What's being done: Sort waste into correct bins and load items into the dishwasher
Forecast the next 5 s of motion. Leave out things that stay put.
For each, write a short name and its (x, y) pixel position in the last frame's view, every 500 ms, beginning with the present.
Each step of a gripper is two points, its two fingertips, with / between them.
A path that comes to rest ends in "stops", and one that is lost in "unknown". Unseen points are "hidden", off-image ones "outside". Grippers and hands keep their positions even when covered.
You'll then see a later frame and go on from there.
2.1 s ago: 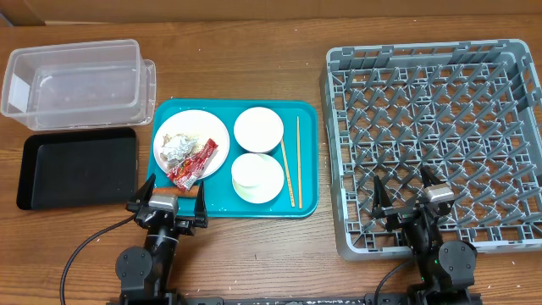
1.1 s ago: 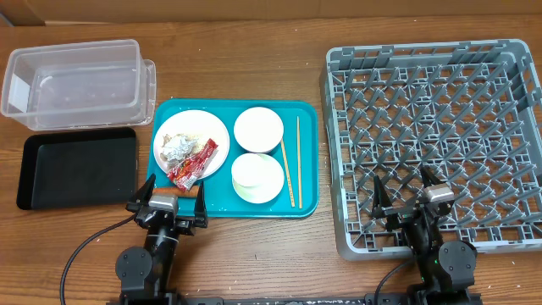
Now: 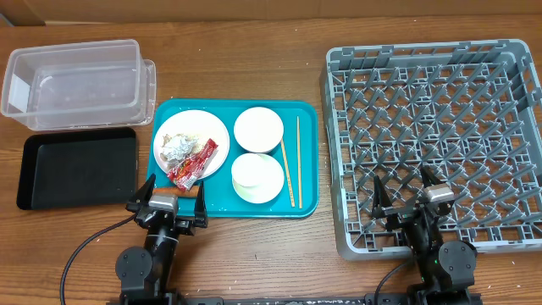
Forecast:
crumpled foil ball: (178, 149) (178, 149) (178, 149) (178, 149) (178, 149) (178, 149) hidden hidden hidden hidden (119, 93)
robot's left gripper: (156, 176)/(201, 182) (155, 179)/(200, 183) (140, 165)/(188, 166) (149, 147)/(193, 144) (159, 138)/(197, 134) (173, 147)/(191, 145) (177, 133)/(177, 133) (126, 73)/(126, 73) (90, 68)/(111, 62) (148, 115)/(172, 112) (182, 157)/(205, 157)
robot's right gripper: (377, 177)/(420, 169) (381, 177)/(422, 174) (396, 170)/(440, 173) (387, 161)/(432, 169) (387, 165)/(432, 173) stops

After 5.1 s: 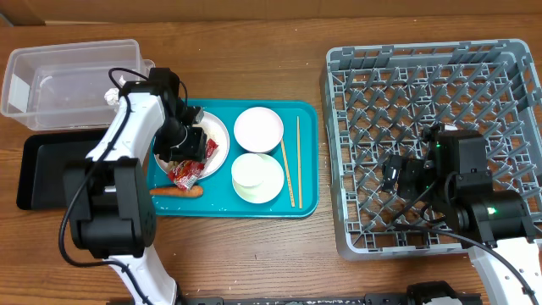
red snack wrapper: (192, 164) (184, 145) (157, 102) (138, 72) (121, 72) (98, 87) hidden hidden (105, 85) stops
white cup: (249, 170) (249, 170) (249, 170) (249, 170) (249, 170) (249, 170) (249, 170) (249, 170) (249, 170) (263, 162) (287, 149)
robot's left gripper: (185, 159)/(204, 160) (194, 165)/(194, 165) (166, 94)/(166, 94) (137, 73)/(137, 73) (106, 55)/(106, 55) (73, 75)/(96, 67) (122, 109)/(152, 103) (173, 148)/(201, 146) (210, 152)/(236, 153) (229, 173)/(239, 173) (235, 168)/(235, 168)
robot's right gripper: (384, 167)/(429, 175) (384, 167)/(429, 175) (384, 167)/(429, 175) (384, 167)/(429, 175) (384, 167)/(429, 175) (384, 167)/(429, 175) (384, 167)/(429, 175) (379, 168)/(423, 176) (369, 171)/(410, 177) (369, 173)/(410, 180) (381, 170)/(424, 180)

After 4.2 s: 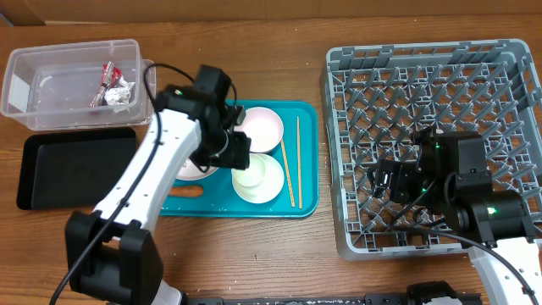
white cup: (249, 170) (273, 157) (297, 144) (318, 134) (329, 137) (331, 137) (339, 138) (371, 134) (404, 130) (480, 171) (491, 191)
robot's left gripper: (223, 164)/(247, 166) (234, 173)/(234, 173) (255, 142)/(256, 142) (303, 131)/(303, 131) (314, 134)/(314, 134) (314, 134)/(314, 134) (314, 135)/(314, 135) (311, 135)/(315, 135) (223, 144)/(238, 141) (157, 146)/(178, 142) (155, 147)/(178, 143)
robot's right gripper: (369, 173)/(410, 180) (369, 173)/(410, 180) (390, 150)/(433, 165) (329, 150)/(347, 134) (329, 159)/(334, 141) (330, 158)/(334, 141) (329, 153)/(335, 133) (330, 153)/(337, 138) (381, 141)/(403, 146) (490, 164)/(512, 187) (484, 180)/(509, 207)

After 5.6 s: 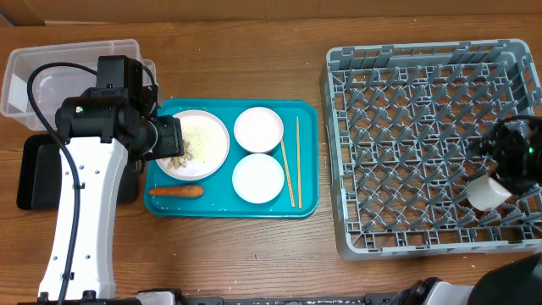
white bowl: (258, 178) (258, 178) (259, 179) (260, 182) (286, 164) (391, 81) (527, 42) (520, 81) (473, 87) (468, 91) (463, 95)
robot's right gripper: (465, 144)/(487, 170) (325, 136)/(354, 133) (276, 172)/(297, 168) (282, 179)/(287, 178) (299, 165)/(299, 165) (439, 85)/(439, 85) outside (519, 99)/(520, 99) (459, 110)/(482, 115) (375, 72)/(411, 80) (277, 116)/(305, 114)

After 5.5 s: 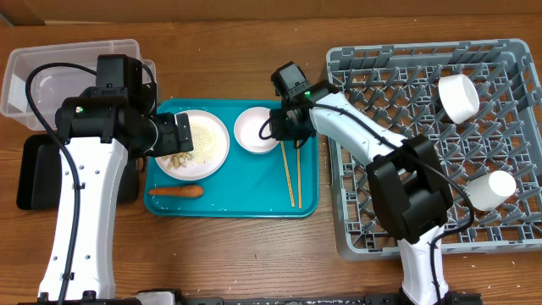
pale pink bowl: (258, 130) (302, 81) (448, 50) (458, 88) (433, 94) (434, 92) (432, 93) (433, 91) (427, 94) (412, 106) (398, 119)
robot's right gripper: (280, 134)/(284, 134) (325, 93)/(325, 93) (482, 77)/(482, 77) (467, 115)/(467, 116) (441, 119)/(441, 119) (451, 114)/(451, 114) (449, 111)/(450, 111) (448, 107)/(448, 107) (426, 115)/(439, 118) (404, 127)/(437, 138) (327, 128)/(361, 133)

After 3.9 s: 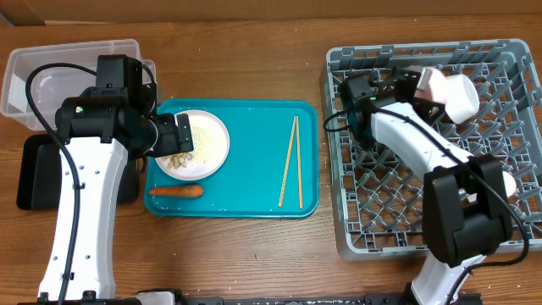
pale pink bowl: (429, 91) (415, 104) (401, 116) (395, 121) (395, 121) (395, 121) (395, 121) hidden (395, 121) stops
wooden chopstick: (299, 162) (299, 162) (299, 162) (299, 162) (299, 162) (299, 162) (306, 155) (342, 149) (356, 158) (354, 168) (354, 167)
robot's right gripper: (436, 111)/(443, 113) (407, 128)/(438, 136) (341, 121)/(378, 127) (287, 166)/(316, 165) (291, 179)/(312, 179) (300, 182)/(306, 182) (309, 184)/(309, 184) (353, 163)/(353, 163) (359, 177)/(359, 177) (349, 173)/(363, 172) (294, 146)/(308, 145)

